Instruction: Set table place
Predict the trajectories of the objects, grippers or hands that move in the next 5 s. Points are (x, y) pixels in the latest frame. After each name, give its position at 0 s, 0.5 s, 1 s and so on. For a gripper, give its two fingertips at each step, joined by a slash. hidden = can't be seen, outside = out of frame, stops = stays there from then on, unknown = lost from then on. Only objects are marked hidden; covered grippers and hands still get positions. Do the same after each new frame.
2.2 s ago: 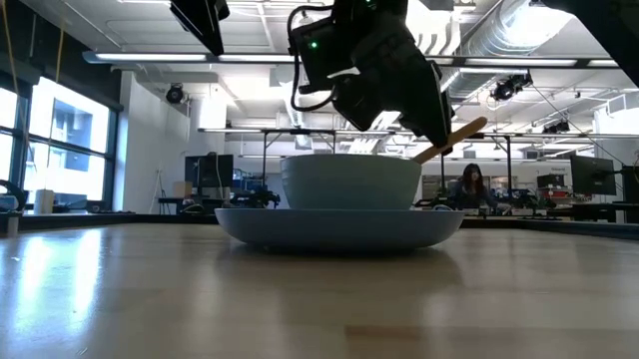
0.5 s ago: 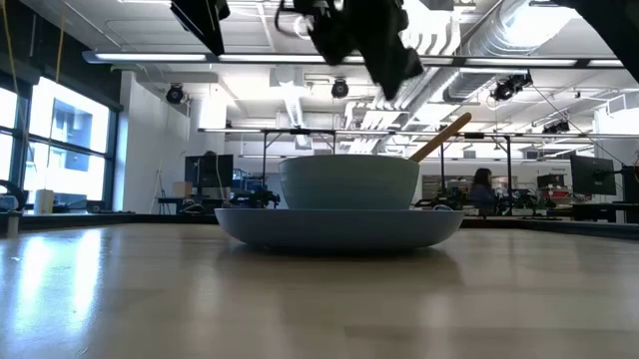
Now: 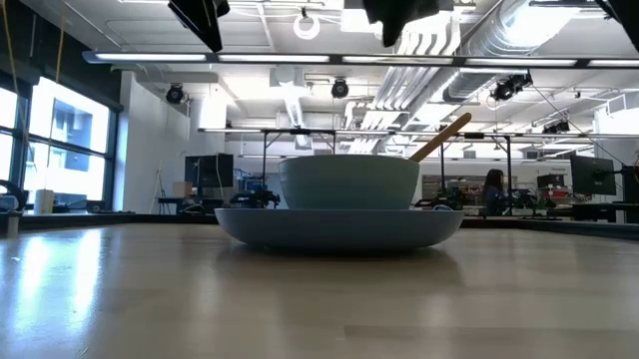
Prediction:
red-handled fork: hidden hidden hidden hidden hidden hidden hidden hidden (574, 174) (571, 141) (544, 180)
robot's left gripper: (219, 53)/(208, 35) (220, 52)/(206, 34) (226, 49)/(217, 29) stops
robot's right gripper: (373, 25)/(387, 45) outside outside outside outside outside outside outside (574, 189)/(575, 189) (571, 144)/(572, 145) (545, 187)/(545, 187)

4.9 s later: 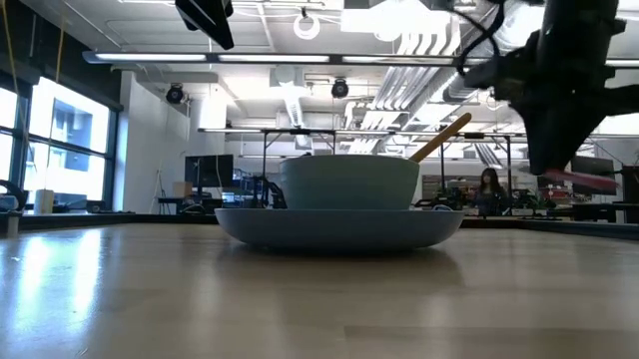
red-handled fork: (548, 173) (528, 209) (527, 222) (515, 181) (522, 93) (455, 8) hidden hidden hidden hidden hidden
robot's left gripper: (228, 47)/(221, 26) (226, 47)/(217, 26) (222, 49)/(213, 27) (222, 49)/(214, 27) (241, 41)/(238, 19) outside outside outside outside outside outside
robot's right gripper: (540, 176)/(541, 176) (519, 213)/(520, 214) (516, 230)/(517, 230) (500, 192)/(500, 192) (513, 102)/(514, 102) (443, 8)/(444, 9) outside outside outside outside outside

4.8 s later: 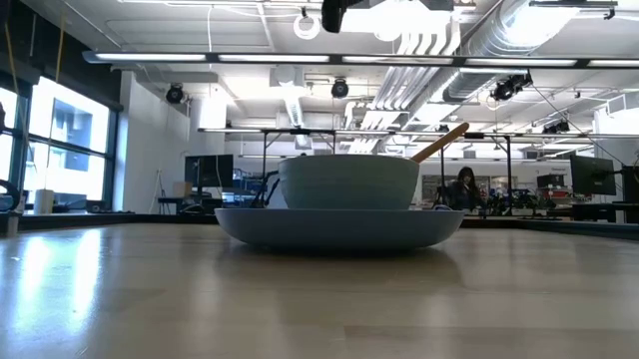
red-handled fork: hidden hidden (347, 7) (260, 3) (201, 15) (169, 112) (171, 158) (180, 187) (175, 199) (171, 207) (166, 213)
robot's left gripper: outside outside (389, 0)/outside outside (239, 16)/(239, 15) (203, 125)/(204, 124) (205, 169)/(206, 167) (213, 194)/(213, 193) (210, 217)/(211, 216) (203, 215)/(204, 214) (204, 217)/(205, 215)

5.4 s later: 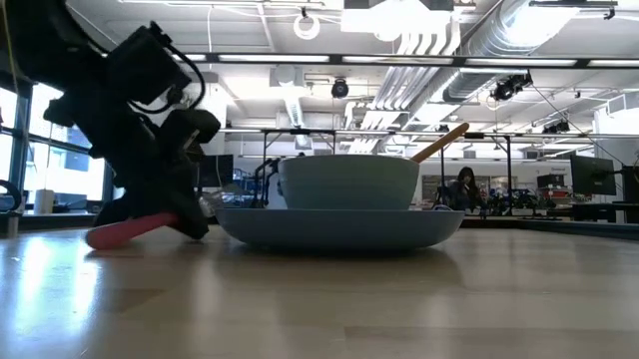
red-handled fork: (163, 219) (162, 219) (170, 219) (168, 225) (166, 229) (172, 230) (182, 231) (183, 231) (183, 231) (183, 231) (178, 233)
robot's left gripper: (193, 244)/(194, 243) (191, 246)/(192, 245) (196, 242)/(198, 241) (193, 244)/(202, 239) (194, 238)/(201, 233) (204, 231)/(210, 226) (209, 225)/(215, 220) (199, 203)/(204, 199) (218, 173)/(218, 173) (229, 192)/(229, 192) (227, 213)/(227, 213)

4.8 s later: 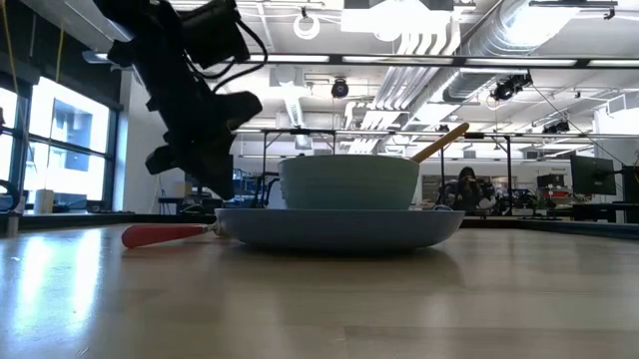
red-handled fork: (183, 231) (170, 235) (165, 236) (165, 236) (170, 236) (186, 235) stops
robot's left gripper: (229, 198)/(229, 198) (217, 220)/(217, 220) (210, 206)/(210, 206) (136, 222)/(136, 222) (131, 245)/(131, 245) (157, 238)/(157, 238) (137, 231)/(137, 231) (140, 98)/(140, 98) (116, 80)/(116, 80) (166, 48)/(166, 48) (154, 74)/(154, 74)

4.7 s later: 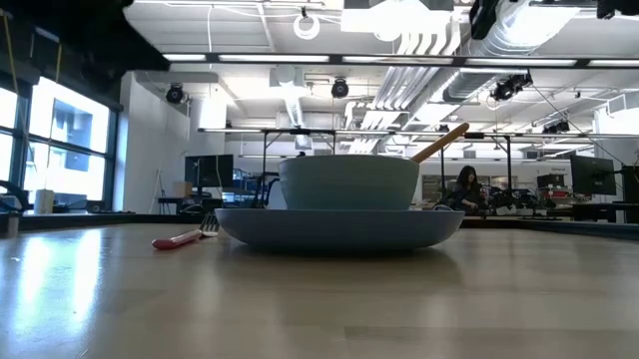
robot's left gripper: (171, 62)/(171, 62) (146, 49)/(146, 49) (157, 73)/(157, 73) (165, 78)/(165, 78) stops
robot's right gripper: outside outside (487, 37)/(487, 37) (478, 91)/(478, 91) (479, 108)/(479, 108) stops

